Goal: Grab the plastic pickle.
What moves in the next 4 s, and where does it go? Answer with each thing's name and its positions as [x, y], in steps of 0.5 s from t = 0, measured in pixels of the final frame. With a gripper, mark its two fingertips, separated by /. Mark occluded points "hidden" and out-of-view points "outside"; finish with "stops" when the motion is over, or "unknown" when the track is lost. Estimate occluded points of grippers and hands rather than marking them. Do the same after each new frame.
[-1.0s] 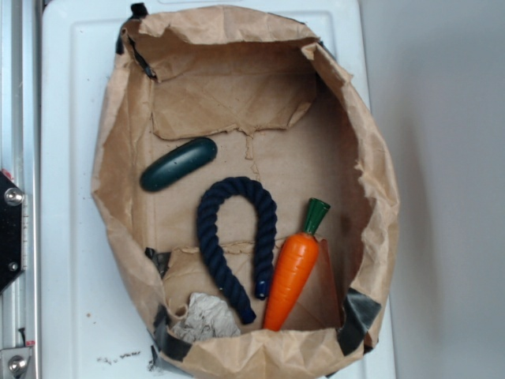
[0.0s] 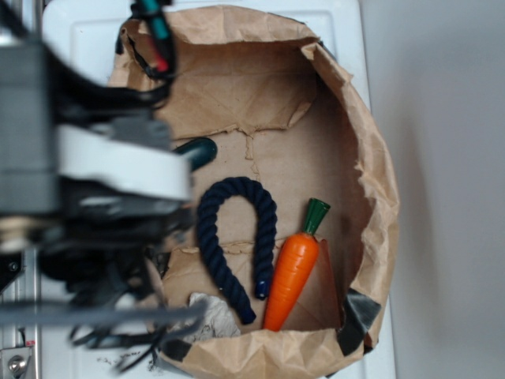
dark green plastic pickle: [178, 163] hidden [178, 163] [178, 163] [179, 164] [180, 166] [191, 161] [208, 162] [217, 173]
robot gripper: [118, 276]/[126, 174] [180, 215]/[200, 124] [203, 205]/[215, 122] [195, 215]/[199, 132] [187, 213]/[185, 139] [185, 195]/[182, 147] [194, 181]/[190, 142] [209, 184]/[206, 142] [219, 197]/[216, 152]

